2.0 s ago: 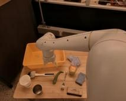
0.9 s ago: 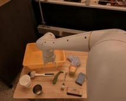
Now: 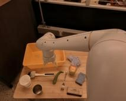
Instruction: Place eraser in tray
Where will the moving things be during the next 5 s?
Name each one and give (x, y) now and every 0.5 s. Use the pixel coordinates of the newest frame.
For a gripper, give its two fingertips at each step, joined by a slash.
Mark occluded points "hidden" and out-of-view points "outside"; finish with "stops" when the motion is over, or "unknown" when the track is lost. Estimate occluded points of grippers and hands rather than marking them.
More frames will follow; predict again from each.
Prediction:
robot's right gripper: (45, 66)/(57, 65) (45, 66)/(57, 65) (52, 68)/(64, 70) (62, 72)/(74, 76) (65, 74)/(77, 80) (66, 75)/(78, 82) (66, 76)/(78, 83) (66, 78)/(78, 83) (64, 81)/(76, 81) (62, 82)/(74, 81) (63, 83)/(74, 79)

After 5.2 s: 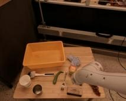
wooden eraser with black felt: (74, 91) (74, 91) (74, 91) (74, 91) (74, 91) (74, 91) (74, 91) (75, 91) (77, 88) (79, 81) (79, 66)
robot's right gripper: (66, 83)/(76, 76) (73, 80)/(80, 70) (74, 82)/(78, 70) (77, 82)/(76, 70) (77, 89)/(76, 76) (77, 95)/(76, 81) (74, 94)/(74, 81) (74, 95)/(73, 83) (74, 90)/(74, 87) (78, 81)/(78, 80) (80, 64)/(80, 63)

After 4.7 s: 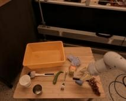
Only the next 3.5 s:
wooden eraser with black felt: (81, 77) (78, 59) (62, 52) (47, 46) (41, 51) (38, 56) (38, 56) (40, 61)
robot's right gripper: (80, 74)/(80, 73) (77, 57)/(77, 56) (62, 49)/(62, 48) (46, 45)/(47, 44) (36, 47)/(36, 47) (37, 57)/(36, 52) (38, 60)/(36, 51) (40, 57)/(39, 48)

